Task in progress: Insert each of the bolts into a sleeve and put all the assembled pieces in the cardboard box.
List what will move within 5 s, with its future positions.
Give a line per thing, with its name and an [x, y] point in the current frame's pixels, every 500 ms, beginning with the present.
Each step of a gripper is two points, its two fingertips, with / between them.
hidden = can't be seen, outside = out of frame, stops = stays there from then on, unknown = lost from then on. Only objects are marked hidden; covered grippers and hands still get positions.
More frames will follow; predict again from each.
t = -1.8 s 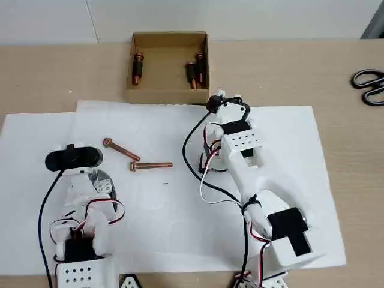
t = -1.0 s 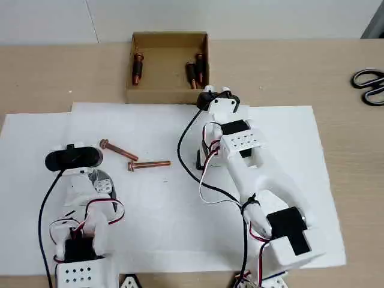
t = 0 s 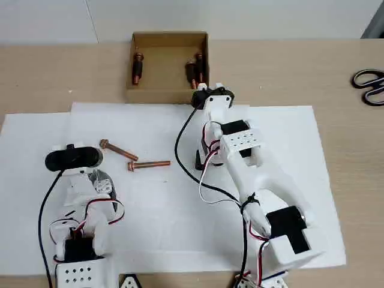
left gripper: [93, 170]/[98, 169] [93, 170]/[98, 169] [93, 170]/[98, 169] [92, 169]/[97, 168] [92, 156]/[98, 154] [94, 138]/[102, 133] [92, 131]/[106, 118] [97, 144]/[113, 129] [100, 152]/[115, 135] [102, 157]/[116, 141] [103, 157]/[115, 144]
right gripper: [223, 155]/[212, 157] [224, 153]/[214, 155] [233, 150]/[222, 151] [259, 158]/[247, 159] [275, 174]/[262, 174] [278, 186]/[265, 186] stops

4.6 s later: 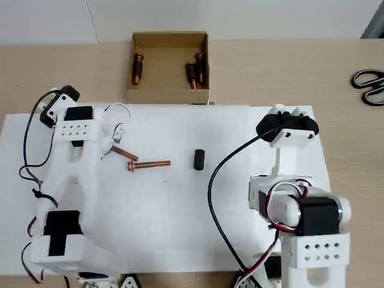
copper bolt: [119, 150] [118, 152] [117, 154] [118, 155] [134, 98] hidden [133, 132] [133, 153] [151, 160] [159, 163] [162, 162]
black sleeve: hidden hidden hidden hidden [270, 167] hidden hidden [217, 179] [190, 184] [184, 185] [184, 186]
left gripper: [102, 158]/[116, 142] [104, 157]/[115, 144] [105, 156]/[114, 146] [107, 155]/[114, 148] [127, 97]/[134, 90] [142, 47]/[150, 44] [122, 114]/[134, 109] [120, 143]/[132, 138] [138, 150]/[151, 145] [145, 152]/[157, 148] [147, 150]/[159, 146]
right gripper: [277, 187]/[265, 186] [277, 187]/[265, 186] [277, 187]/[265, 186] [277, 187]/[265, 186] [277, 170]/[263, 169] [277, 169]/[262, 172] [257, 173]/[244, 177] [223, 177]/[209, 183] [198, 178]/[182, 188] [192, 177]/[175, 188] [191, 177]/[175, 189]

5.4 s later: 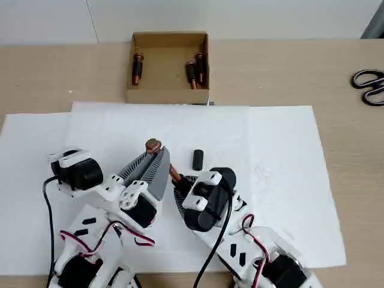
copper bolt: [167, 163] [179, 177] [186, 186] hidden [201, 174] [227, 159] hidden hidden hidden hidden hidden
black sleeve: [184, 186] [187, 186] [188, 189] [187, 188] [202, 175] [227, 160] hidden hidden hidden hidden hidden
left gripper: [153, 151]/[165, 147] [166, 168]/[180, 164] [171, 171]/[191, 175] [159, 162]/[185, 169] [127, 154]/[132, 154] [111, 158]/[116, 158] [112, 165]/[116, 164] stops
right gripper: [191, 177]/[175, 189] [192, 177]/[178, 190] [193, 175]/[178, 192] [192, 176]/[177, 193] [208, 166]/[193, 175] [235, 157]/[219, 162] [223, 107]/[210, 112] [196, 83]/[184, 88] [174, 66]/[164, 71] [175, 75]/[165, 81] [177, 76]/[165, 84]

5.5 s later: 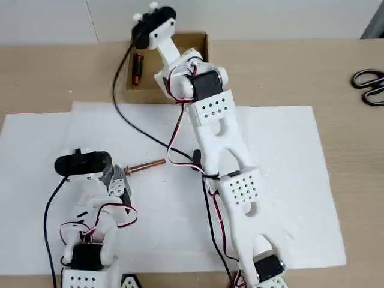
left gripper: [112, 165]/[116, 164] [112, 165]/[116, 164] [112, 165]/[116, 164] [111, 165]/[116, 164] [109, 165]/[114, 164] [108, 165]/[113, 164] [108, 165]/[113, 164] [108, 165]/[113, 164] [108, 165]/[113, 164] [109, 165]/[114, 164] [94, 155]/[100, 155]
right gripper: [179, 78]/[164, 86] [190, 94]/[174, 101] [200, 110]/[184, 116] [208, 131]/[191, 135] [207, 144]/[190, 148] [206, 154]/[188, 157] [204, 157]/[187, 160] [203, 159]/[188, 162] [203, 159]/[192, 161] [215, 149]/[204, 152] [249, 162]/[237, 162]

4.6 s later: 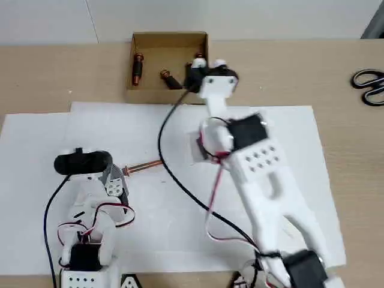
copper bolt: [143, 167] [143, 167] [143, 167] [143, 167] [143, 167] [143, 167] [143, 167] [142, 166] [140, 168] [138, 169] [136, 173]
black sleeve: hidden hidden [253, 186] [271, 183] stops
white paper sheet: [156, 177] [156, 177] [156, 177] [156, 177] [156, 177] [156, 177] [156, 177] [155, 177] [153, 179] [151, 181] [149, 184]
left gripper: [109, 164]/[114, 164] [91, 153]/[96, 152] [93, 140]/[99, 137] [104, 142]/[110, 129] [127, 172]/[130, 155] [129, 175]/[130, 156] [132, 178]/[132, 161] [130, 176]/[130, 162] [128, 177]/[128, 164] [127, 178]/[125, 166] [125, 181]/[124, 170]
right gripper: [218, 146]/[206, 149] [257, 166]/[245, 166] [260, 190]/[247, 190] [277, 189]/[264, 185] stops

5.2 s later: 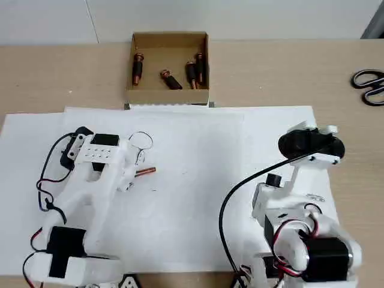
copper bolt: [136, 174] [133, 178] [131, 173] [126, 172] [126, 175] [127, 178] [129, 181] [130, 181] [131, 181] [129, 171] [127, 159]
white paper sheet: [148, 185] [146, 190] [144, 192] [144, 193] [144, 193] [144, 193] [144, 193] [144, 192] [144, 192] [143, 190] [142, 189]
left gripper: [125, 182]/[124, 172] [123, 182]/[124, 173] [121, 174]/[125, 166] [121, 166]/[129, 164] [124, 167]/[133, 170] [127, 168]/[137, 174] [128, 169]/[140, 176] [130, 169]/[143, 177] [133, 169]/[145, 178] [131, 160]/[142, 167] [128, 148]/[137, 153]

